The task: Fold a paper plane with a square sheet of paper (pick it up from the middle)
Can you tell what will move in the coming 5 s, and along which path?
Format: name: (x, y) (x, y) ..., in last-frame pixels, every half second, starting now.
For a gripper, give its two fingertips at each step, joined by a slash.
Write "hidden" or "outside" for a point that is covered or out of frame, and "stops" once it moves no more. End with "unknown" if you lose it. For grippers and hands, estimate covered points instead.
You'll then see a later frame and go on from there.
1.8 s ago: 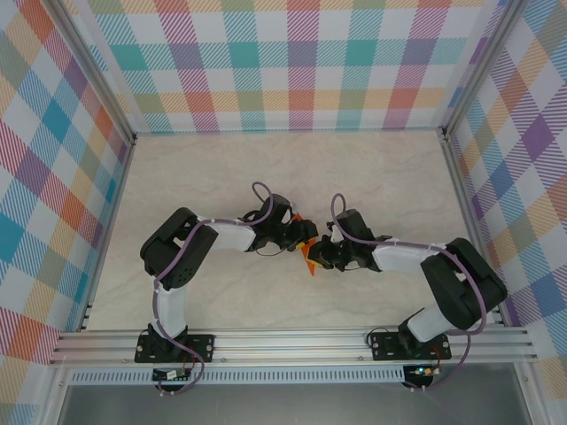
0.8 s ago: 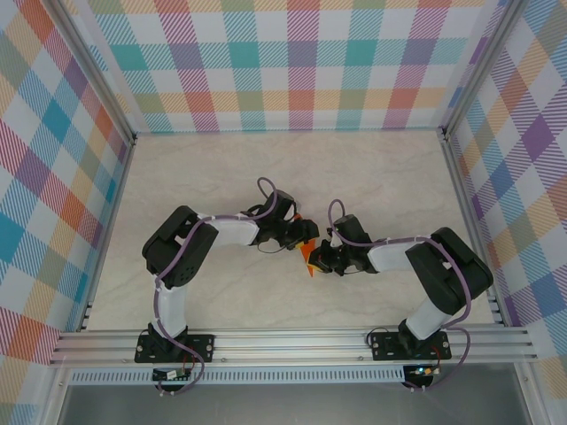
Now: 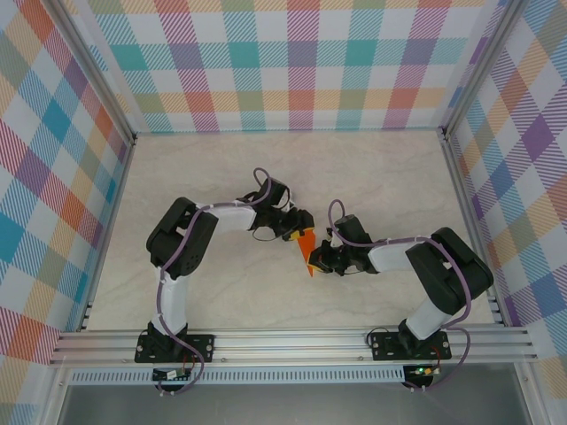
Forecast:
orange paper plane: (305, 242) (305, 242) (306, 242) (306, 242) (306, 242) (306, 243) (306, 246) (307, 250) (308, 253) stops
robot's left gripper: (302, 233)/(312, 227) (301, 227)/(311, 221) (296, 216)/(306, 210) (283, 207)/(294, 201) (284, 220)/(294, 215) (300, 230)/(311, 225) (302, 237)/(312, 232) (305, 250)/(317, 246) (307, 247)/(318, 243) stops
robot's right gripper: (309, 265)/(309, 265) (310, 264)/(310, 264) (311, 265)/(311, 265) (311, 266)/(311, 266) (311, 266)/(311, 266) (309, 266)/(309, 266) (311, 271)/(311, 271) (319, 281)/(320, 281) (317, 272)/(319, 273) (312, 273)/(313, 274) (312, 276)/(313, 277)

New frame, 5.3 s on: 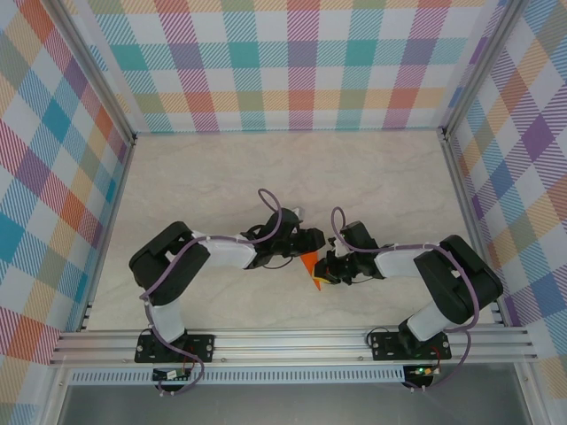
robot's left gripper: (313, 245)/(324, 241) (307, 247)/(318, 243) (307, 247)/(319, 243) (300, 241)/(311, 237) (290, 234)/(302, 230) (285, 223)/(296, 219) (303, 238)/(313, 234) (302, 243)/(311, 238) stops
robot's right gripper: (312, 277)/(313, 277) (311, 274)/(313, 274) (309, 274)/(310, 275) (310, 275)/(310, 275) (310, 275)/(310, 275) (309, 275)/(310, 275) (309, 274)/(309, 274) (308, 273)/(309, 274) (307, 278)/(308, 279) (313, 287)/(315, 288) (315, 289)/(316, 289)

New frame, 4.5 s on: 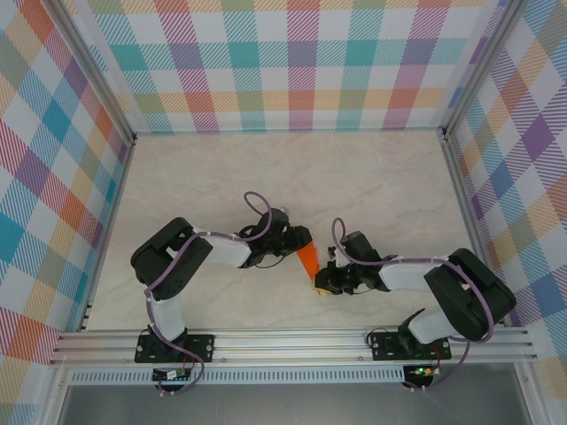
robot's left gripper: (302, 243)/(310, 239) (303, 244)/(313, 240) (315, 251)/(325, 247) (315, 257)/(324, 254) stops
robot's right gripper: (313, 287)/(315, 288) (315, 289)/(316, 289) (318, 286)/(318, 286) (318, 286)/(319, 286) (318, 290)/(319, 291) (319, 291)/(320, 292) (318, 292)/(319, 292) (318, 293)/(319, 294) (318, 291)/(319, 292) (321, 297)/(322, 297) (318, 283)/(320, 284)

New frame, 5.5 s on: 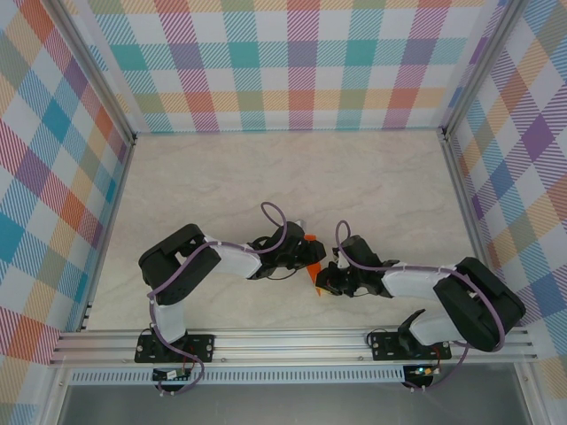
robot's left gripper: (316, 256)/(324, 253) (314, 253)/(323, 251) (302, 242)/(311, 239) (289, 231)/(298, 227) (279, 219)/(290, 214) (285, 247)/(302, 243) (296, 247)/(315, 243) (297, 249)/(313, 245) (290, 255)/(297, 253) (290, 254)/(293, 253) (289, 255)/(291, 254)
robot's right gripper: (315, 285)/(316, 286) (317, 286)/(318, 287) (315, 286)/(316, 287) (314, 286)/(315, 287) (318, 278)/(321, 280) (332, 249)/(336, 252) (339, 254)/(347, 260) (337, 255)/(346, 262) (332, 258)/(341, 265) (319, 259)/(330, 265) (307, 264)/(319, 268)

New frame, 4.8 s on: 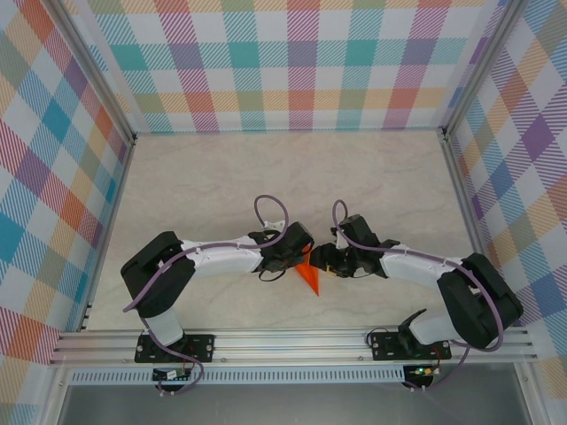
orange paper plane: (306, 259) (306, 259) (306, 258) (306, 254) (307, 251) (306, 247) (303, 244) stops
robot's left gripper: (289, 255)/(291, 254) (289, 255)/(292, 254) (290, 255)/(293, 254) (290, 255)/(294, 254) (284, 254)/(290, 252) (257, 249)/(267, 245) (244, 253)/(255, 247) (247, 254)/(259, 248) stops
robot's right gripper: (309, 263)/(322, 268) (303, 265)/(315, 268) (303, 268)/(312, 270) (302, 270)/(308, 271) (304, 267)/(304, 267) (308, 247)/(309, 247) (302, 249)/(306, 249) (301, 250)/(307, 250) (303, 249)/(309, 249) (299, 247)/(308, 247) (302, 244)/(311, 246)

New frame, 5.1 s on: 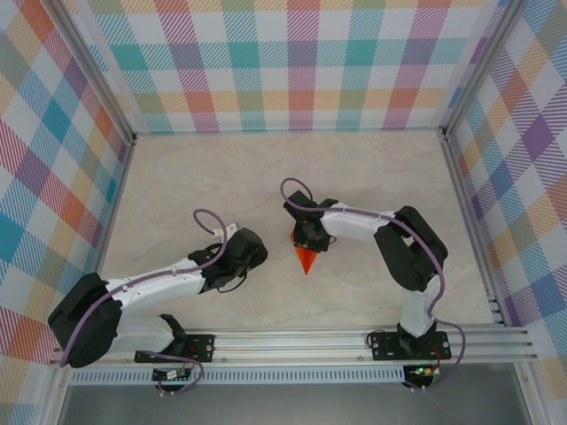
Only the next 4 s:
robot's left gripper: (248, 255)/(260, 249) (248, 256)/(260, 249) (249, 253)/(262, 246) (240, 251)/(267, 239) (219, 247)/(247, 238) (213, 249)/(243, 243) (171, 229)/(205, 220) (169, 216)/(200, 210) (179, 214)/(209, 210)
robot's right gripper: (303, 244)/(311, 246) (301, 240)/(313, 242) (318, 222)/(337, 224) (371, 218)/(407, 225) (394, 221)/(427, 227) (377, 206)/(408, 208) stops

